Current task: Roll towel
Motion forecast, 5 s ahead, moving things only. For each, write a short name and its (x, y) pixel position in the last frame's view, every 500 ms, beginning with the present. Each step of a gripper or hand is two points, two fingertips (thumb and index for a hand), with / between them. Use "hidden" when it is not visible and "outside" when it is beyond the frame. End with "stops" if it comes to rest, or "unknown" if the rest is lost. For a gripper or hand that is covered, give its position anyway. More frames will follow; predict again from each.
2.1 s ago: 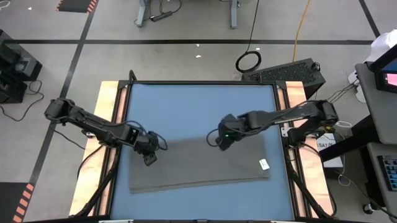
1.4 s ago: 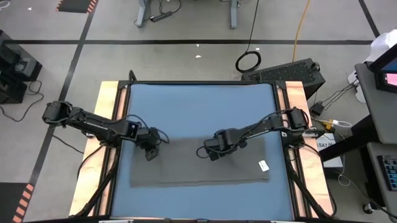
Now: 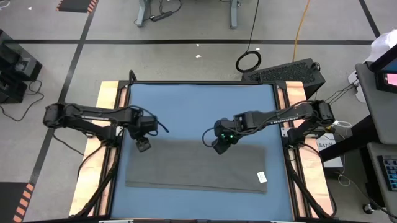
gray folded towel: (197, 166) (197, 166) (200, 163) (203, 159) (210, 151) (210, 151) (210, 151) (210, 151) (209, 153) stops
robot's left gripper: (140, 137)/(144, 144) (138, 136)/(140, 144) (144, 139)/(144, 140) (164, 122)/(164, 122) (175, 100)/(175, 100) (169, 92)/(170, 97) (169, 126)/(171, 131) (175, 137)/(178, 141) (168, 136)/(169, 139) (164, 135)/(165, 136) (157, 133)/(157, 133)
robot's right gripper: (222, 145)/(225, 142) (223, 145)/(226, 142) (226, 145)/(228, 142) (238, 142)/(241, 138) (237, 143)/(240, 140) (232, 153)/(236, 150) (233, 161)/(235, 159) (231, 172)/(232, 172) (219, 183)/(219, 183) (215, 185)/(215, 185) (212, 165)/(212, 165)

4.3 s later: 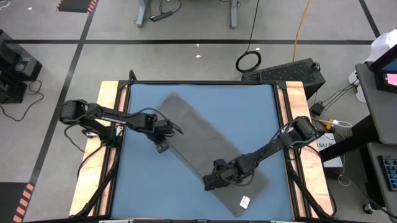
gray folded towel: (207, 154) (207, 154) (207, 154) (207, 154) (207, 154) (207, 154) (207, 154) (208, 152) (209, 148) (208, 142) (208, 137)
robot's left gripper: (162, 139)/(163, 140) (161, 133)/(161, 133) (154, 137)/(156, 137) (159, 131)/(161, 131) (147, 118)/(152, 118) (143, 115)/(151, 115) (146, 116)/(152, 117) (150, 117)/(152, 118) (159, 104)/(159, 104) (169, 80)/(169, 80) (183, 73)/(183, 74)
robot's right gripper: (214, 186)/(214, 186) (216, 177)/(216, 177) (205, 145)/(205, 145) (208, 134)/(208, 134) (205, 114)/(205, 114) (207, 116)/(207, 116) (209, 118)/(209, 118) (209, 118)/(209, 118) (207, 116)/(207, 116) (214, 114)/(214, 114) (214, 117)/(214, 117)

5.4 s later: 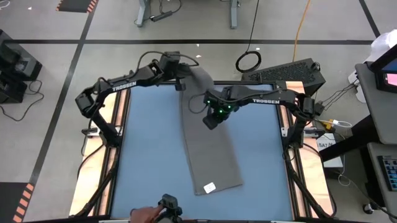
human hand: (159, 214)/(163, 205) (162, 207)/(167, 197) (164, 202)/(167, 192) (160, 207)/(162, 197) outside outside outside outside outside outside outside
robot's left gripper: (188, 68)/(188, 68) (189, 69)/(189, 70) (192, 63)/(193, 64) (186, 56)/(189, 63) (185, 113)/(186, 116) (198, 146)/(198, 148) (199, 166)/(199, 166) (196, 170)/(196, 170) (183, 167)/(183, 167) (184, 164)/(185, 164) (188, 163)/(188, 163)
robot's right gripper: (216, 122)/(216, 122) (217, 124)/(217, 124) (219, 128)/(219, 128) (219, 132)/(219, 132) (229, 128)/(229, 128) (233, 121)/(233, 121) (237, 129)/(237, 129) (230, 166)/(230, 166) (222, 198)/(222, 198) (221, 202)/(221, 202) (228, 193)/(228, 193)

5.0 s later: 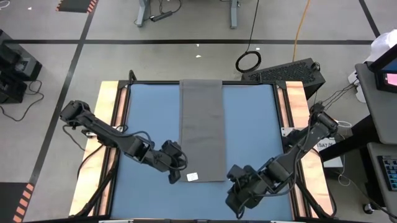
robot's left gripper: (188, 163)/(188, 163) (190, 159)/(190, 160) (192, 152)/(194, 156) (192, 165)/(194, 170) (195, 163)/(197, 168) (198, 153)/(201, 158) (201, 154)/(203, 161) (207, 172)/(208, 179) (204, 173)/(206, 181) (205, 170)/(206, 177) (202, 169)/(203, 176)
robot's right gripper: (228, 193)/(228, 193) (228, 181)/(228, 181) (246, 161)/(246, 161) (249, 158)/(249, 158) (250, 158)/(250, 158) (249, 166)/(249, 166) (231, 177)/(231, 177) (227, 183)/(227, 183) (229, 185)/(227, 178) (226, 183)/(224, 173) (224, 184)/(221, 175)

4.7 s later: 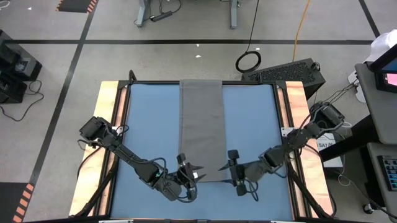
robot's left gripper: (204, 168)/(206, 175) (202, 173)/(202, 180) (201, 175)/(201, 182) (202, 181)/(202, 187) (204, 178)/(203, 185) (202, 177)/(201, 183) (202, 181)/(202, 181) (204, 179)/(204, 180) (205, 181)/(205, 181) (204, 180)/(204, 181) (208, 177)/(207, 187)
robot's right gripper: (220, 180)/(218, 171) (223, 186)/(220, 177) (216, 187)/(215, 175) (219, 188)/(218, 176) (220, 188)/(220, 176) (220, 189)/(219, 177) (221, 189)/(219, 177) (226, 190)/(225, 178) (222, 184)/(222, 176) (221, 181)/(221, 180) (218, 177)/(218, 176)

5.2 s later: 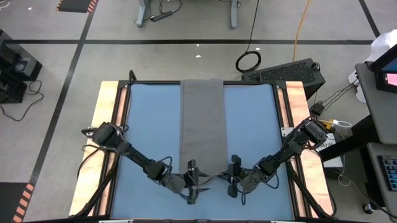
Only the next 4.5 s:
robot's left gripper: (210, 177)/(210, 189) (211, 175)/(213, 187) (210, 178)/(210, 182) (215, 182)/(215, 182) (216, 181)/(216, 181) (216, 182)/(216, 182) (210, 184)/(210, 189) (194, 188)/(194, 196) (188, 184)/(188, 191) (184, 184)/(183, 191)
robot's right gripper: (217, 175)/(217, 175) (216, 179)/(217, 179) (217, 179)/(217, 179) (222, 187)/(222, 179) (225, 184)/(225, 174) (224, 182)/(224, 180) (222, 177)/(222, 177) (219, 170)/(219, 170) (217, 167)/(217, 167) (216, 165)/(216, 165)

